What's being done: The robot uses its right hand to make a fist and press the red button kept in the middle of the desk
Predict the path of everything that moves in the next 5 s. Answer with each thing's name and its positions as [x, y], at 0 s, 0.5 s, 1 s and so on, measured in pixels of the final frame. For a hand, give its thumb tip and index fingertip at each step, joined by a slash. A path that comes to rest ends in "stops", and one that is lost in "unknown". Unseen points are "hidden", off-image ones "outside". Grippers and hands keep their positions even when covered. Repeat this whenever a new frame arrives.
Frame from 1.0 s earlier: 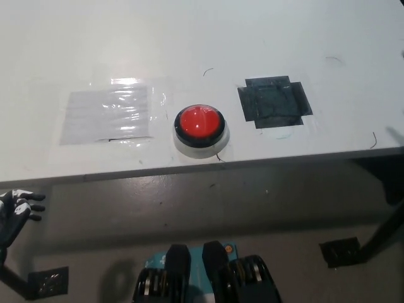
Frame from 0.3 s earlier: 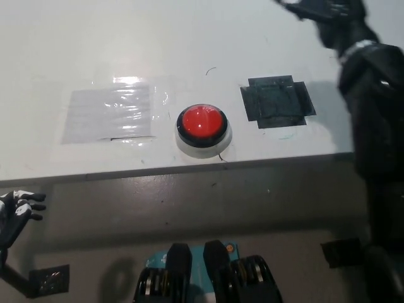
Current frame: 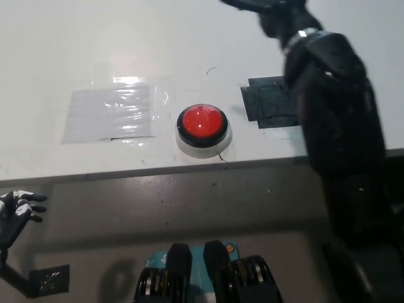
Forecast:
left robot hand: [25, 201]/[47, 198] [28, 199]/[49, 193] [30, 196]/[52, 193] [31, 188]/[53, 185] [30, 183]/[51, 180] [29, 180]/[51, 179] [29, 181]/[51, 178] [28, 187]/[50, 184] [27, 192]/[47, 190] [27, 193]/[48, 191] [25, 196]/[47, 192]
right robot hand: [208, 0]/[230, 0] [133, 21]/[156, 15] [146, 67]/[167, 50] [162, 99]/[184, 88] [165, 106]/[185, 93] [167, 106]/[183, 87] [167, 104]/[183, 87] [153, 35]/[172, 15] [199, 6]/[216, 0] [274, 16]/[290, 8] [329, 40]/[353, 16]

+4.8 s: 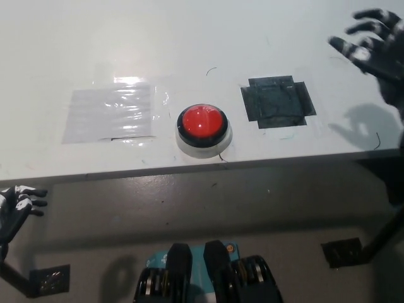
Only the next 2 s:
robot's right hand: [379, 12] outside outside unknown

